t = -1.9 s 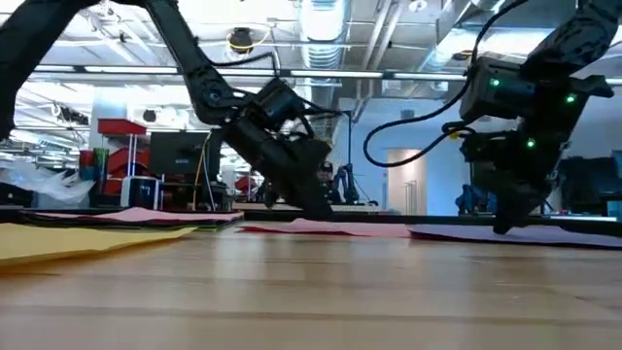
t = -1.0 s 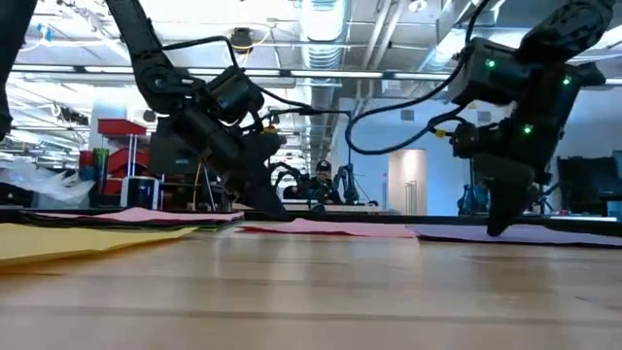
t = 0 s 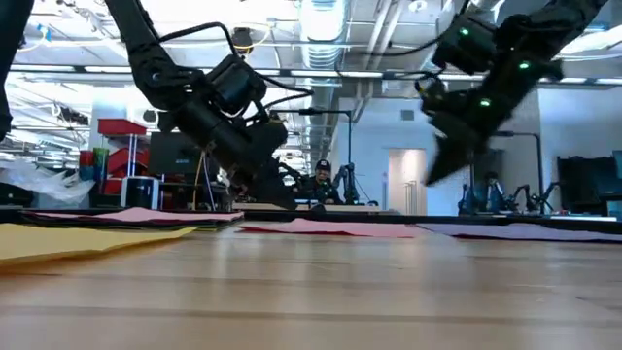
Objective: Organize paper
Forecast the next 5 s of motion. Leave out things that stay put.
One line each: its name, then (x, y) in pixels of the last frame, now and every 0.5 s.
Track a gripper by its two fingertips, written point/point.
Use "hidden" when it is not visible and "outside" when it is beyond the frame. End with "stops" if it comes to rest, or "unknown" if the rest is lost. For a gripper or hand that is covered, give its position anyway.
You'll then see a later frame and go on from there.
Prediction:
pink paper sheet: (328, 228) (326, 228) (326, 228) (331, 228) (338, 228) (345, 228) stops
left gripper: (296, 208)/(293, 209) (288, 220)/(284, 220) (280, 227)/(276, 227) (287, 223)/(283, 223) (297, 215)/(292, 216) (307, 208)/(301, 209) (318, 214)/(290, 214) (330, 220)/(279, 219) (337, 227)/(267, 223) stops
right gripper: (425, 184)/(429, 186) (395, 214)/(400, 216) (381, 226)/(386, 228) (379, 207)/(384, 209) (377, 183)/(381, 186) (374, 159)/(378, 162) (417, 179)/(422, 181) (460, 199)/(466, 201) (499, 218)/(505, 219) (502, 229)/(508, 231) (496, 228)/(502, 229)

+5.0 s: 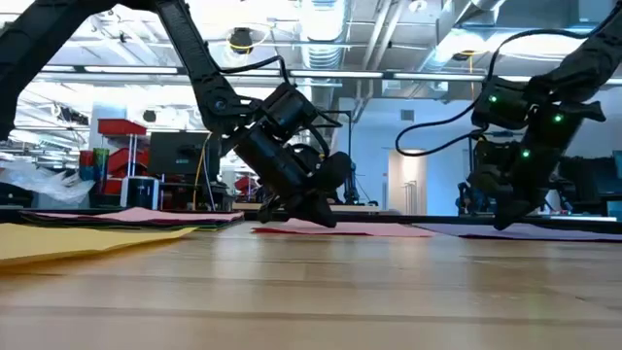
left gripper: (334, 227)/(262, 222) (324, 212)/(251, 212) (319, 159)/(244, 156) (318, 124)/(243, 128) (313, 96)/(242, 122) (300, 119)/(229, 139) (256, 165)/(218, 165) (194, 205)/(181, 202) (178, 209)/(168, 206) (175, 213)/(168, 210) (163, 224)/(167, 219)
right gripper: (496, 228)/(502, 229) (489, 223)/(494, 225) (460, 204)/(465, 206) (420, 166)/(424, 169) (398, 130)/(401, 134) (391, 113)/(394, 117) (368, 136)/(371, 140) (357, 141)/(360, 145) (360, 148)/(364, 152) stops

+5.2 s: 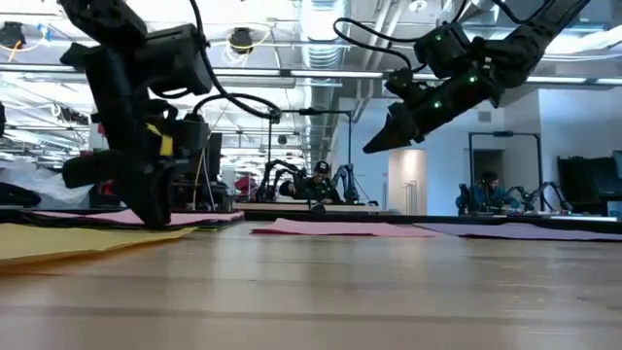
pink paper sheet: (138, 217) (147, 211) (155, 205) (158, 210) (160, 215) (163, 216) (166, 216) (169, 217) (170, 218) (170, 218) (204, 207)
purple paper sheet: hidden hidden (163, 209) (167, 213) (170, 218) (172, 219) stops
left gripper: (158, 228)/(166, 223) (180, 209)/(186, 205) (201, 189)/(206, 187) (183, 202)/(190, 199) (166, 215)/(173, 212) (170, 216)/(178, 213) (180, 213)/(188, 211) (190, 211)/(197, 209) (188, 223)/(195, 220) (187, 227)/(192, 223) (222, 194)/(226, 191)

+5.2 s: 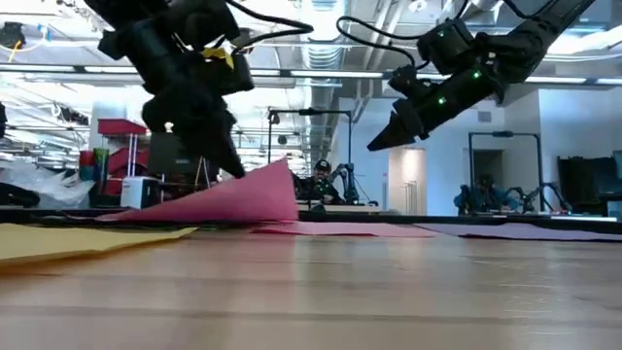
pink paper sheet: (222, 201) (290, 205) (336, 205) (345, 202) (347, 201) (347, 206) (340, 222) stops
left gripper: (240, 178)/(244, 175) (308, 183)/(312, 179) (350, 181)/(354, 177) (362, 171)/(365, 167) (364, 171)/(368, 166) (365, 172)/(366, 168) (365, 172)/(354, 172) (355, 181)/(343, 179) (342, 194)/(331, 192) (338, 198)/(328, 196) (340, 202)/(329, 200)
right gripper: (366, 147)/(370, 151) (372, 145)/(376, 149) (375, 146)/(379, 150) (375, 147)/(379, 151) (378, 150)/(382, 154) (389, 164)/(394, 168) (403, 211)/(408, 213) (412, 218)/(416, 219) (415, 222)/(420, 223) (414, 221)/(419, 221) (421, 224)/(426, 225)

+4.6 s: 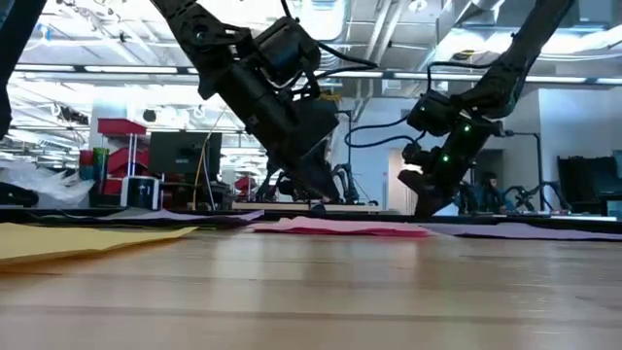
left gripper: (338, 198)/(328, 196) (340, 203)/(329, 201) (340, 203)/(329, 201) (321, 191)/(310, 189) (281, 166)/(276, 166) (275, 171)/(270, 172) (273, 174)/(268, 175) (270, 177)/(265, 178) (267, 180)/(262, 180) (267, 180)/(262, 180) (249, 140)/(245, 142)
right gripper: (414, 220)/(419, 221) (423, 225)/(428, 226) (421, 219)/(426, 220) (414, 214)/(419, 216) (412, 219)/(417, 220) (409, 223)/(415, 224) (400, 221)/(407, 222) (398, 220)/(406, 221) (400, 222)/(407, 223) (390, 219)/(396, 220) (351, 190)/(356, 192)

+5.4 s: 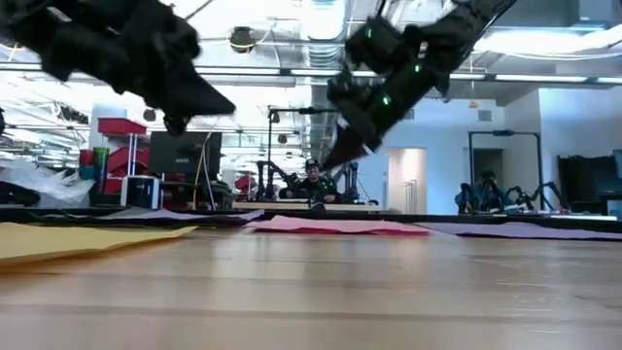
purple paper sheet: (179, 217) (179, 217) (179, 217) (177, 217) (173, 213) (275, 178) (407, 186) (493, 190) (506, 196) (511, 213) (515, 227)
left gripper: (235, 108)/(231, 112) (209, 65)/(206, 70) (211, 51)/(208, 55) (208, 51)/(205, 55) (203, 40)/(200, 45) (201, 46)/(198, 51) (201, 49)/(198, 54) (201, 52)/(198, 56) (201, 53)/(198, 57) stops
right gripper: (320, 167)/(325, 170) (278, 124)/(283, 130) (219, 207)/(262, 205) (211, 227)/(253, 228) (222, 207)/(239, 207) (332, 126)/(338, 126) (444, 129)/(449, 129) (524, 130)/(530, 129) (547, 127)/(555, 128) (555, 127)/(565, 131) (562, 127)/(573, 133)

